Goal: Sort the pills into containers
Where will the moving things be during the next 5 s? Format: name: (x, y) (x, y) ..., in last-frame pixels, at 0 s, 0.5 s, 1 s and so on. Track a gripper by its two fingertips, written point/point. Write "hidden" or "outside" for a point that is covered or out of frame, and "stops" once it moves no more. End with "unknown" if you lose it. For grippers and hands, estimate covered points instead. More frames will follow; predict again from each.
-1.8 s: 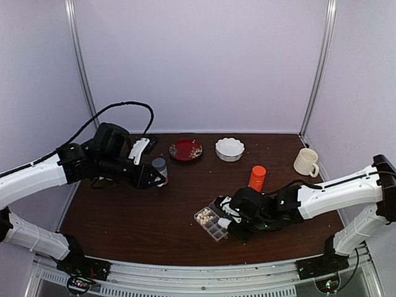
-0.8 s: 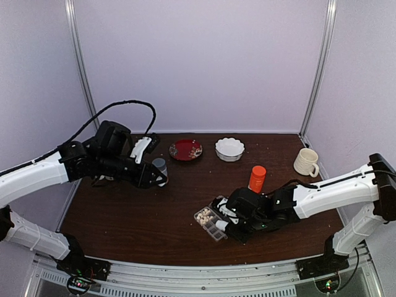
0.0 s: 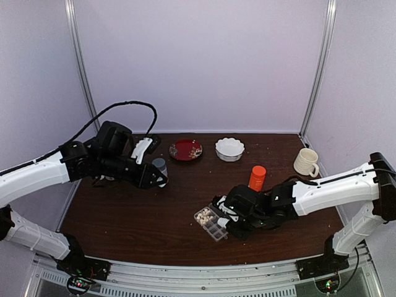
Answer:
white pill bottle: (226, 223) (226, 223) (226, 224) (226, 224) (226, 223) (226, 224) (225, 225) (225, 226) (223, 227) (220, 229) (218, 229)
robot's right gripper: (229, 230)/(234, 223) (230, 229)/(235, 222) (228, 230)/(234, 224) (229, 230)/(235, 223) (229, 229)/(234, 223) (229, 230)/(234, 223) (229, 231)/(235, 225) (228, 232)/(234, 225) (226, 233)/(231, 227) (223, 234)/(228, 228) (222, 236)/(227, 230)

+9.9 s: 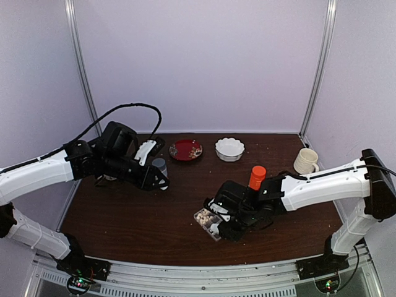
white pill bottle: (218, 229) (221, 228) (227, 200) (229, 171) (219, 150) (203, 146) (195, 151) (191, 156) (191, 160) (192, 163) (193, 156)
white bottle cap: (163, 186) (163, 186) (168, 170) (172, 155) (178, 144) (182, 143) (183, 144) (181, 151) (182, 156) (183, 160) (184, 152)
robot's left gripper: (164, 181)/(168, 183) (164, 181)/(168, 183) (168, 173)/(172, 175) (173, 149)/(176, 150) (183, 140)/(184, 138) (185, 139)/(186, 137) (186, 139)/(187, 137) (184, 148)/(186, 146) (183, 150)/(186, 147) (184, 160)/(187, 156) (186, 152)/(190, 149)
robot's right gripper: (222, 234)/(227, 228) (225, 234)/(230, 228) (228, 225)/(233, 219) (239, 169)/(245, 160) (215, 158)/(222, 148) (201, 161)/(207, 150) (194, 163)/(200, 152) (193, 167)/(198, 156) (192, 166)/(198, 155) (195, 171)/(199, 161) (195, 166)/(199, 155)

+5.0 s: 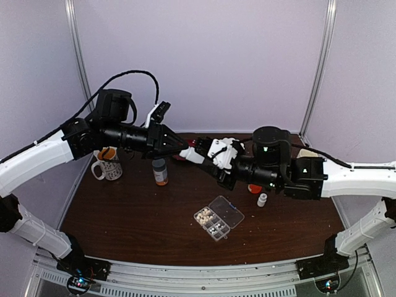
white pill bottle: (193, 156) (193, 160) (195, 163) (199, 166) (205, 162) (203, 161) (199, 164) (197, 167) (196, 169) (195, 171) (194, 172)
white bottle cap: (184, 152) (184, 156) (185, 158) (189, 161) (196, 157) (193, 157) (189, 160) (187, 163) (186, 166) (185, 167) (184, 169)
robot's left gripper: (186, 151)/(189, 148) (187, 153)/(189, 153) (192, 152)/(190, 159) (205, 153)/(197, 177) (182, 137)/(181, 174) (189, 143)/(188, 175) (190, 156)/(188, 175) (189, 158)/(187, 173) (188, 160)/(186, 173) (188, 163)/(186, 177) (187, 166)/(186, 176)
robot's right gripper: (195, 165)/(199, 154) (194, 170)/(197, 161) (196, 175)/(197, 167) (203, 175)/(203, 165) (210, 171)/(211, 161) (208, 171)/(209, 160) (204, 176)/(205, 165) (202, 178)/(203, 166) (201, 178)/(203, 167) (199, 180)/(201, 169) (199, 182)/(200, 171)

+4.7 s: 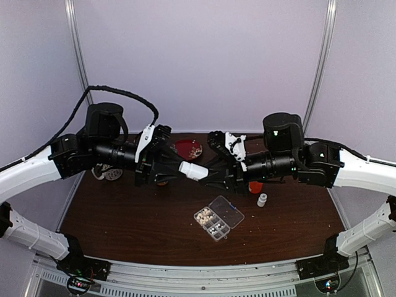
white pill bottle: (194, 171) (194, 173) (194, 174) (177, 179) (160, 185) (146, 193) (147, 196) stops
white bottle cap: (184, 168) (184, 170) (184, 171) hidden hidden hidden hidden hidden hidden (147, 194) (147, 194)
robot's left gripper: (187, 165)/(186, 176) (187, 168)/(186, 177) (188, 166)/(186, 177) (177, 166)/(178, 175) (152, 181)/(157, 186) (142, 190)/(147, 193) (143, 193)/(151, 197) (141, 183)/(154, 189) (135, 163)/(149, 169) stops
robot's right gripper: (199, 180)/(201, 169) (199, 184)/(199, 174) (199, 185)/(200, 175) (218, 194)/(226, 166) (230, 181)/(249, 168) (242, 193)/(259, 186) (256, 197)/(271, 192) (258, 197)/(269, 194) stops

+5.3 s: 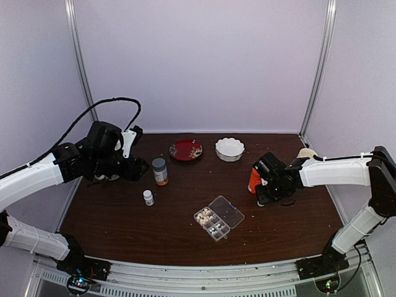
white pill bottle: (262, 200) (246, 184) (229, 167) (203, 163) (183, 159) (178, 158) (177, 154) (182, 162) (187, 169) (190, 168) (193, 168)
robot's left gripper: (134, 161)/(148, 167) (137, 160)/(152, 168) (159, 158)/(170, 186) (170, 148)/(178, 179) (169, 145)/(177, 173) (171, 153)/(175, 167) (172, 152)/(174, 163) (177, 159)/(177, 169) (184, 171)/(184, 180) (188, 168)/(188, 176) (191, 167)/(191, 174)
robot's right gripper: (261, 197)/(267, 196) (263, 188)/(268, 186) (233, 166)/(236, 165) (201, 156)/(203, 154) (187, 158)/(189, 155) (182, 157)/(184, 154) (182, 155)/(184, 151) (187, 164)/(188, 155) (197, 176)/(195, 166) (201, 168)/(200, 161) (201, 173)/(202, 139)

